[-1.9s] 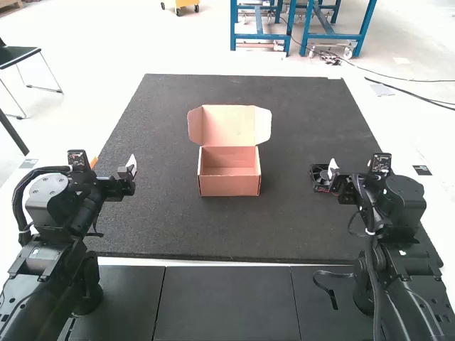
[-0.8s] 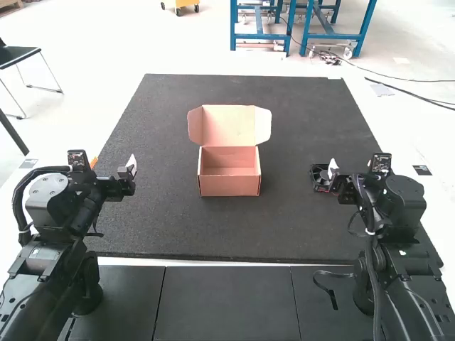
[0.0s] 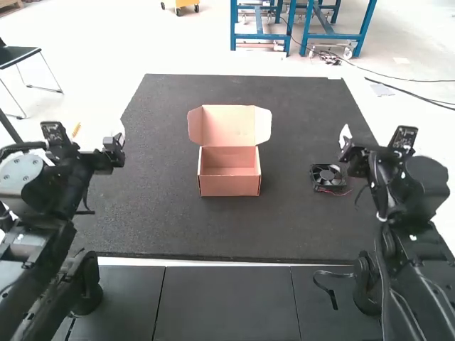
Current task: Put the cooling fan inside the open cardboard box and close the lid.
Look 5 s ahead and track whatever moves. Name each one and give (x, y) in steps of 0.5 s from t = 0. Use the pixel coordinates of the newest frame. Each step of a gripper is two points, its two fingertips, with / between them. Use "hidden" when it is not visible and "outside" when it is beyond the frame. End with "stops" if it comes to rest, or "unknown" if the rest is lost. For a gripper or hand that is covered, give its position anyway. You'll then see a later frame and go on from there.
robot's left gripper: (81, 129)/(119, 126) (85, 88)/(123, 83) (129, 120)/(160, 117) (136, 117)/(166, 118) (141, 112)/(171, 115) (141, 111)/(171, 113) (141, 111)/(171, 112) (141, 112)/(171, 113) (141, 112)/(171, 112) (140, 107)/(170, 106) (140, 106)/(170, 105)
robot's right gripper: (344, 133)/(382, 135) (346, 91)/(381, 98) (346, 120)/(380, 125) (345, 149)/(377, 146) (340, 168)/(371, 167) (341, 169)/(371, 170) (347, 173)/(377, 174) (341, 172)/(369, 173) (340, 178)/(367, 180) (340, 181)/(361, 181) (341, 181)/(341, 182)

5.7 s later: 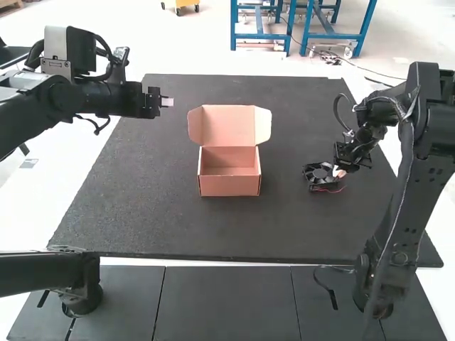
black cooling fan: (321, 176) (322, 151) (284, 149) (251, 147) (240, 152) (229, 156) (226, 159) (226, 160) (224, 154) (228, 153) (231, 162)
robot's left gripper: (139, 103)/(170, 102) (139, 110)/(170, 109) (140, 123)/(170, 122) (133, 127)/(164, 126) (130, 133)/(161, 132) (130, 131)/(161, 129) (130, 130)/(161, 127) (131, 130)/(161, 126) stops
robot's right gripper: (334, 175)/(334, 175) (339, 151)/(339, 151) (303, 150)/(303, 150) (270, 150)/(270, 150) (257, 154)/(257, 154) (246, 160)/(246, 160) (240, 159)/(240, 159) (243, 160)/(243, 160) (239, 154)/(239, 154) (244, 152)/(244, 152) (246, 162)/(246, 162)

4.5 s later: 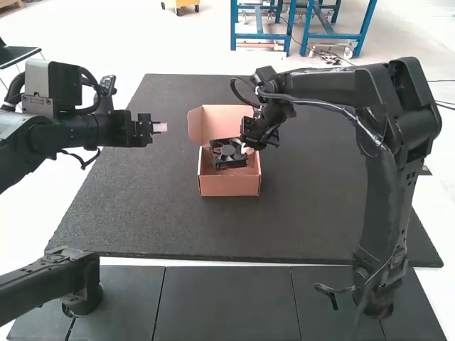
black cooling fan: (228, 153) (231, 162) (232, 170) (233, 175) stops
robot's left gripper: (134, 131)/(164, 127) (134, 130)/(164, 126) (134, 129)/(164, 125) (137, 120)/(167, 114) (143, 116)/(172, 110) (140, 116)/(171, 110) (141, 119)/(172, 115) (146, 124)/(175, 122) (148, 123)/(178, 121) (160, 126)/(188, 124) (164, 126)/(191, 124)
robot's right gripper: (244, 152)/(244, 152) (246, 162)/(246, 162) (236, 160)/(255, 164) (231, 142)/(258, 148) (258, 119)/(284, 117) (263, 131)/(287, 126) (266, 123)/(291, 121) (263, 118)/(288, 116) (261, 118)/(286, 117) (259, 119)/(283, 119) (257, 120)/(280, 122)

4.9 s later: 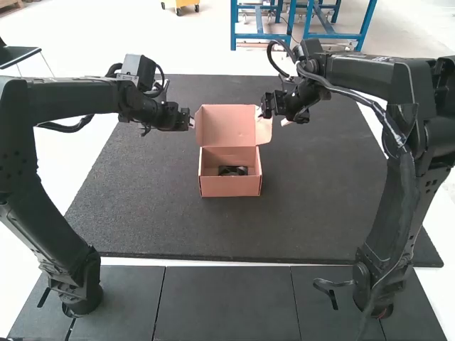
cardboard box with hinged lid: (231, 151) (232, 151) (232, 151) (232, 151) (232, 151) (231, 151) (230, 151) (230, 154) (230, 157) (230, 161) (231, 163)
robot's left gripper: (164, 126)/(191, 124) (168, 129)/(195, 127) (172, 131)/(199, 129) (172, 131)/(199, 130) (172, 132)/(199, 130) (172, 132)/(199, 131) (171, 135)/(198, 133) (170, 131)/(197, 129) (170, 135)/(197, 133) (169, 143)/(196, 142) (167, 148)/(195, 147)
robot's right gripper: (257, 120)/(281, 122) (255, 114)/(278, 116) (259, 118)/(275, 119) (265, 116)/(268, 116) (266, 118)/(266, 118) (257, 120)/(257, 120) (257, 129)/(257, 129) (258, 140)/(258, 140) (258, 147)/(258, 147) (260, 156)/(260, 156) (257, 160)/(269, 161)

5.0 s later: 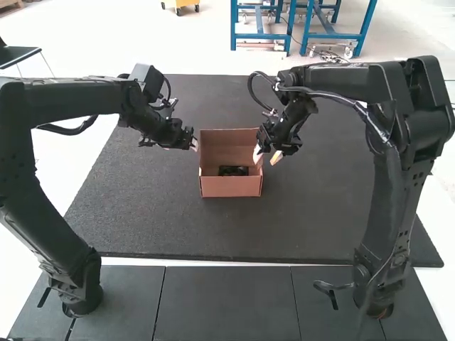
robot's left gripper: (167, 148)/(195, 147) (155, 136)/(184, 136) (156, 109)/(186, 108) (175, 121)/(203, 120) (179, 129)/(207, 129) (179, 145)/(206, 145) (185, 156)/(211, 157) (186, 162)/(213, 164) (172, 125)/(199, 122) (152, 138)/(180, 135) (130, 146)/(159, 143)
robot's right gripper: (257, 160)/(269, 161) (253, 153)/(277, 155) (257, 116)/(280, 112) (265, 127)/(291, 123) (266, 128)/(292, 124) (265, 130)/(291, 127) (263, 128)/(289, 125) (263, 128)/(289, 125) (277, 108)/(304, 108) (296, 120)/(324, 121) (315, 143)/(344, 144)

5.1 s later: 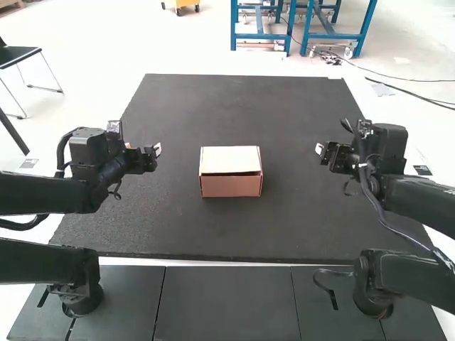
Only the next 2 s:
robot's left gripper: (128, 148)/(157, 146) (122, 149)/(152, 148) (110, 147)/(143, 147) (104, 152)/(139, 154) (108, 158)/(142, 161)
robot's right gripper: (317, 148)/(346, 150) (324, 156)/(354, 158) (328, 159)/(358, 161) (328, 161)/(359, 164) (340, 162)/(373, 166)

